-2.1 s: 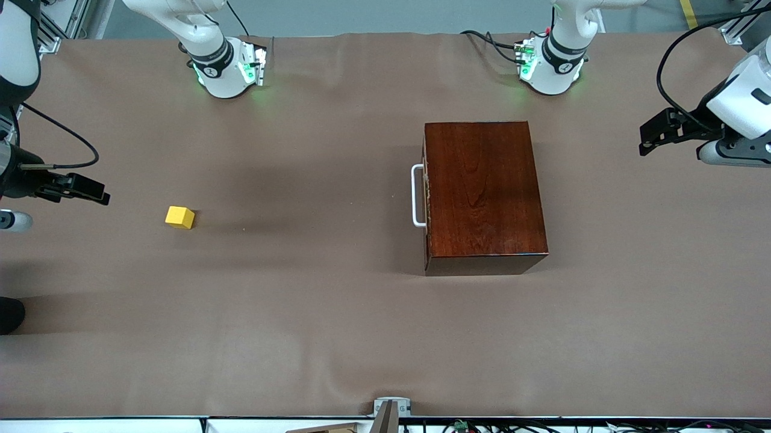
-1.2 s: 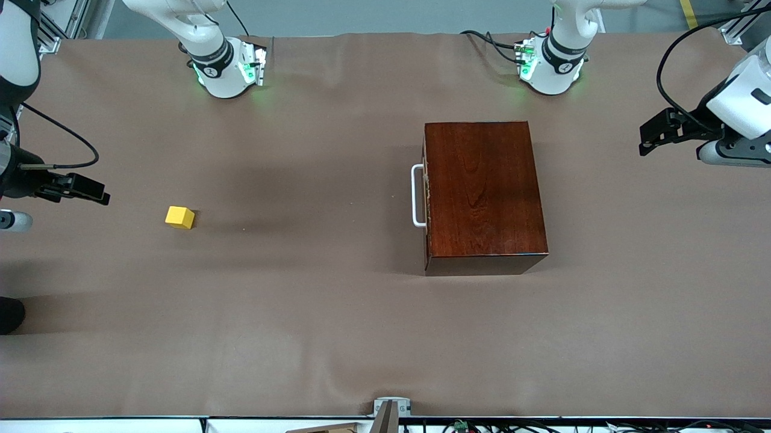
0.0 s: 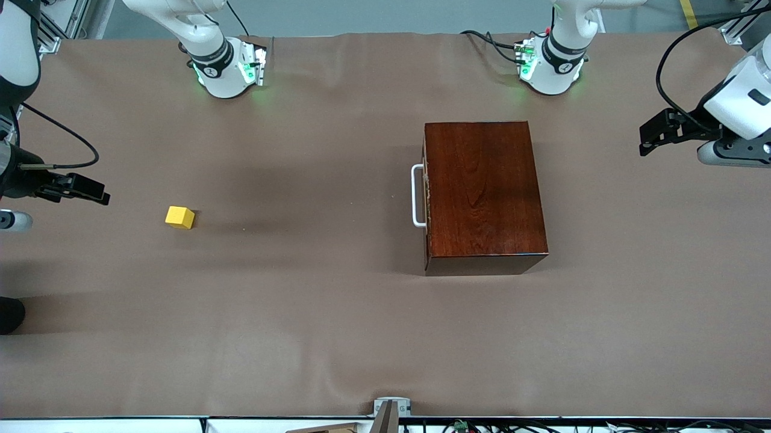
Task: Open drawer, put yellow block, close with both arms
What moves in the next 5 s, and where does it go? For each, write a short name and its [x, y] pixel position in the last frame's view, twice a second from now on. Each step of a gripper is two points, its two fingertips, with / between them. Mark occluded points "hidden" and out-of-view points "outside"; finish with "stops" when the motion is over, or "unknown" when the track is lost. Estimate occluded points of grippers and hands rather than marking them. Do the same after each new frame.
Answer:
robot's left gripper: [643, 152]/[696, 155] [637, 155]/[689, 157] [576, 183]/[622, 179] [543, 190]/[587, 184] [513, 192]/[555, 184] [481, 196]/[521, 185] [469, 199]/[508, 187] [463, 200]/[501, 186] [451, 204]/[488, 189] [408, 206]/[445, 195] [376, 204]/[411, 197]

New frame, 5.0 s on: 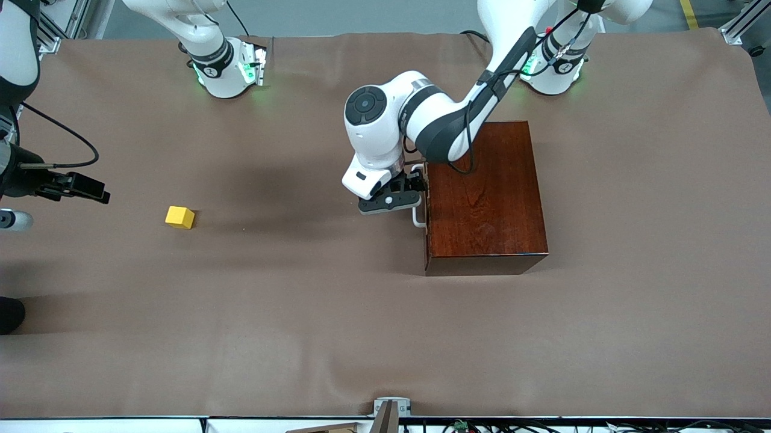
wooden drawer with white handle: [471, 197] [471, 197] [471, 197] [471, 197] [470, 197] [463, 197] [452, 197] [451, 197] [434, 197] [427, 197] [426, 197]
robot's left gripper: [377, 203]/[412, 197] [380, 196]/[413, 192] [380, 195]/[413, 191] [385, 193]/[417, 188] [381, 197]/[414, 191] [371, 199]/[404, 194] [359, 200]/[393, 196] [358, 201]/[392, 197] [341, 198]/[375, 198] [327, 193]/[361, 195] [322, 192]/[356, 194]
robot's right gripper: [62, 196]/[106, 199] [62, 196]/[106, 199] [62, 196]/[106, 199] [62, 196]/[106, 199] [56, 193]/[100, 195] [52, 192]/[96, 194] [52, 194]/[97, 192] [52, 185]/[95, 183] [60, 177]/[101, 176] [75, 173]/[114, 176] [118, 191]/[151, 194]

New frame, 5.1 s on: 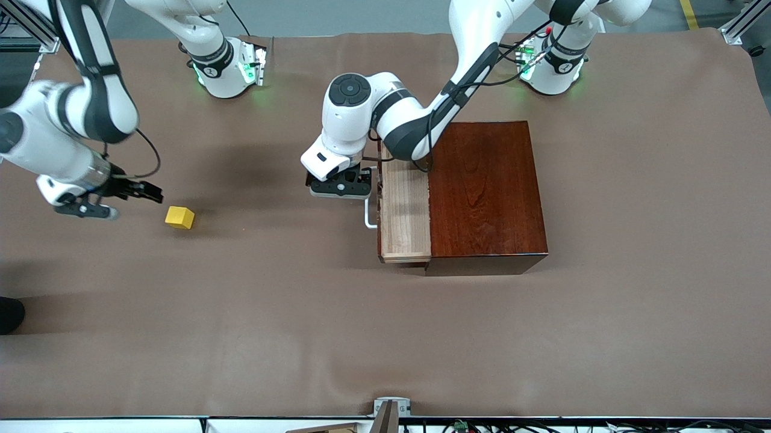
yellow block: [179, 218] [179, 218] [180, 218] [174, 209] [166, 198] [218, 194] [345, 197] [393, 213] [399, 225] [400, 230] [399, 232]
robot's left gripper: [319, 193]/[354, 194] [343, 229]/[382, 225] [491, 288]/[527, 270] [598, 272]/[639, 256] [616, 209]/[665, 207] [632, 168]/[684, 171] [633, 150]/[685, 155] [634, 155]/[686, 159] stops
robot's right gripper: [127, 196]/[159, 199] [156, 214]/[184, 218] [171, 218]/[190, 221] [152, 214]/[169, 216] [103, 197]/[126, 196] [231, 188]/[256, 190] [357, 198]/[381, 198] [386, 221]/[408, 222] [392, 231]/[413, 232] [393, 229]/[421, 230] [358, 218]/[396, 224]

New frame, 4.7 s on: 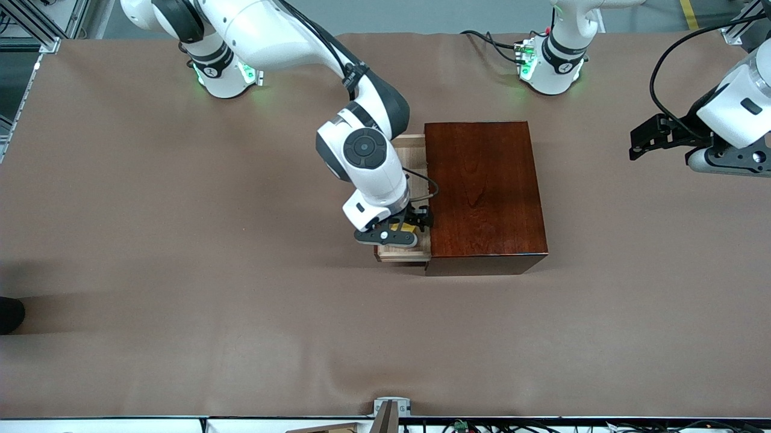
robot's left gripper: [633, 156]/[685, 161] [633, 156]/[684, 161] [632, 156]/[684, 161] [633, 156]/[685, 161] [634, 157]/[686, 161] [580, 186]/[625, 182] [506, 190]/[548, 179] [456, 191]/[492, 171] [403, 201]/[429, 174] [383, 208]/[400, 176] [376, 215]/[382, 180]
robot's right gripper: [386, 225]/[421, 227] [317, 208]/[357, 214] [179, 193]/[224, 194] [83, 184]/[126, 183] [65, 184]/[109, 183] stops

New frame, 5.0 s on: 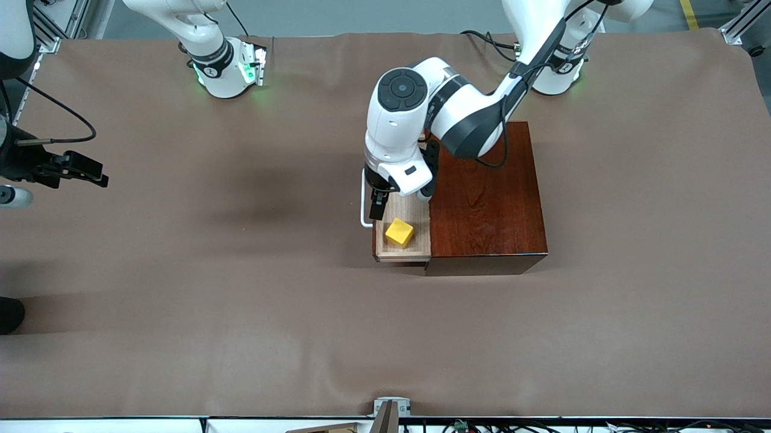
yellow block: [399, 232] [399, 232] [399, 232] [399, 232] [399, 232] [399, 232] [401, 232] [403, 232] [419, 231] hidden hidden
wooden drawer with white handle: [420, 197] [420, 197] [420, 197] [420, 197] [420, 197] [420, 197] [422, 197] [424, 197] [440, 197] [458, 197] [469, 197]
robot's left gripper: [375, 215]/[381, 180] [368, 212]/[373, 178] [355, 207]/[361, 175] [354, 205]/[358, 173] [360, 207]/[361, 174] [366, 209]/[368, 177] [368, 207]/[369, 176] [372, 207]/[372, 175] [391, 207]/[392, 175] [407, 206]/[409, 174] [419, 206]/[419, 173]

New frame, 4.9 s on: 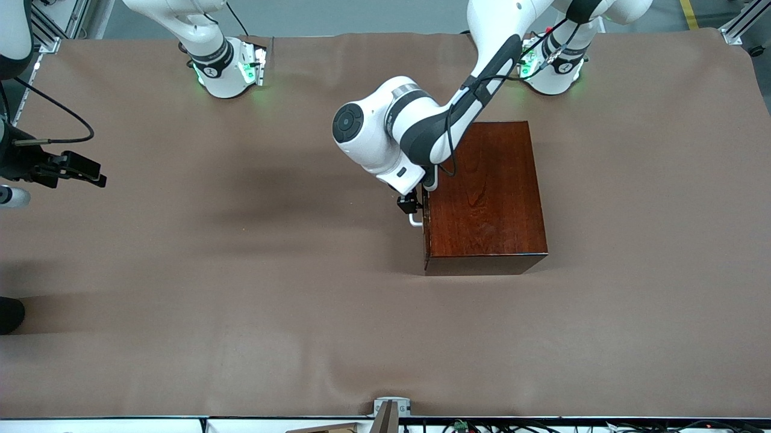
robot's left gripper: [419, 206]/[419, 174] [423, 205]/[422, 173] [421, 201]/[421, 168] [420, 195]/[419, 161] [483, 232]/[481, 193] [566, 263]/[567, 220] [633, 266]/[643, 224] [630, 237]/[658, 205] [631, 196]/[673, 186] [638, 177]/[686, 177] [657, 161]/[706, 165]

